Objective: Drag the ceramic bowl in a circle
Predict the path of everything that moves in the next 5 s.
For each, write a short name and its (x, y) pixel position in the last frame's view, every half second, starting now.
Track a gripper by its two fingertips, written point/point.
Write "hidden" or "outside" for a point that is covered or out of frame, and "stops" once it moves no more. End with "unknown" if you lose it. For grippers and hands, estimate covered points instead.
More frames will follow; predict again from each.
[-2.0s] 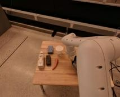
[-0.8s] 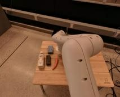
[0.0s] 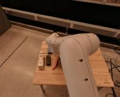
black ceramic bowl: (66, 59) (65, 61) (64, 63) (66, 65) (71, 69) (74, 70) (78, 67) (77, 61) hidden (67, 59) (61, 60)
robot's right gripper: (57, 58)/(58, 58) (55, 60)/(55, 59) (55, 61)/(56, 61) (57, 62)/(58, 62) (62, 65)/(63, 65) (66, 65)/(66, 65) (69, 61)/(70, 61) (68, 58)/(69, 58) (64, 56)/(65, 56) (57, 57)/(58, 57) (52, 59)/(53, 59)

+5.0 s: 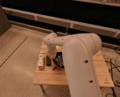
black ceramic bowl: (61, 60) (60, 61) (62, 63) (66, 66) (73, 68) (79, 69) (81, 61) hidden hidden hidden hidden
robot's right gripper: (52, 59)/(53, 59) (51, 58)/(52, 58) (54, 59)/(55, 59) (58, 62)/(59, 62) (65, 64)/(65, 65) (71, 63)/(72, 63) (72, 57)/(73, 58) (71, 56)/(72, 56) (69, 53)/(70, 53) (64, 51)/(65, 51) (61, 54)/(62, 53)

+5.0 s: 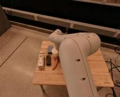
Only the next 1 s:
robot's right gripper: (61, 54)/(62, 53) (58, 54)/(65, 53) (58, 55)/(66, 53)

